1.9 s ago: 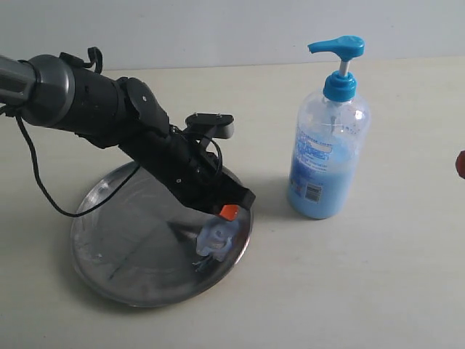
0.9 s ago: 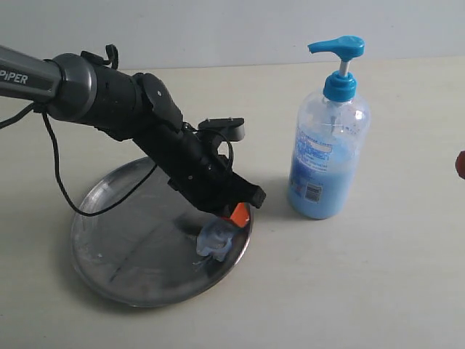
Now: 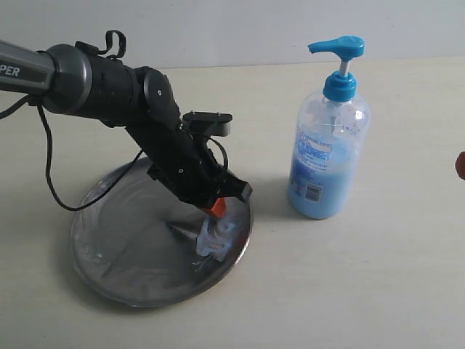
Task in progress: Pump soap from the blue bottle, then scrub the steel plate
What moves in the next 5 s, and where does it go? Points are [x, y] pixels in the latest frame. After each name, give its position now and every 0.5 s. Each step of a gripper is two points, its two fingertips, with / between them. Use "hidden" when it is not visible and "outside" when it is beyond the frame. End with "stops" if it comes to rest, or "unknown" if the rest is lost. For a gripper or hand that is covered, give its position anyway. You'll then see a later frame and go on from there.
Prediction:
robot's left gripper: [225, 217]/[226, 217] [229, 245]/[229, 245] [208, 247]/[209, 247] [224, 230]/[225, 230] [208, 242]/[209, 243] [231, 242]/[232, 242] [219, 233]/[220, 233] [233, 240]/[234, 241] [228, 227]/[229, 228] [231, 254]/[232, 254] [217, 237]/[218, 237]

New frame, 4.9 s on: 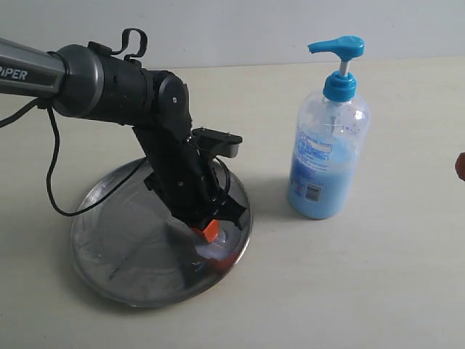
robot's left gripper: [214, 245]/[215, 245] [233, 230]/[233, 231] [218, 234]/[219, 235] [232, 237]/[233, 238] [238, 183]/[239, 183] [229, 127]/[230, 127] [198, 137]/[199, 137] [95, 151]/[96, 152] outside outside outside
robot's right gripper: [459, 163]/[459, 163] [459, 163]/[459, 163] [459, 163]/[459, 163] [459, 163]/[459, 163] [459, 159]/[460, 159] [463, 150]/[463, 150] [463, 149]/[463, 149] [463, 149]/[463, 149] [463, 145]/[463, 145] stops

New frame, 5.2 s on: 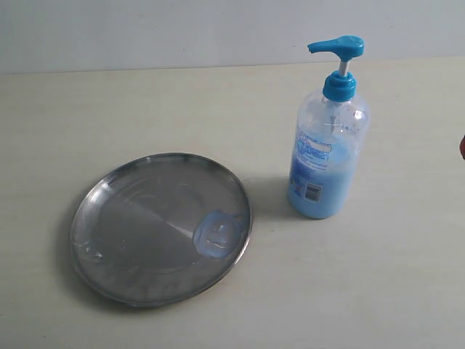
robot's right gripper: [463, 143]/[463, 143] [463, 143]/[463, 143] [463, 143]/[463, 143] [463, 143]/[463, 143] [463, 143]/[463, 143] [463, 143]/[463, 143] [463, 143]/[463, 143] outside outside outside outside

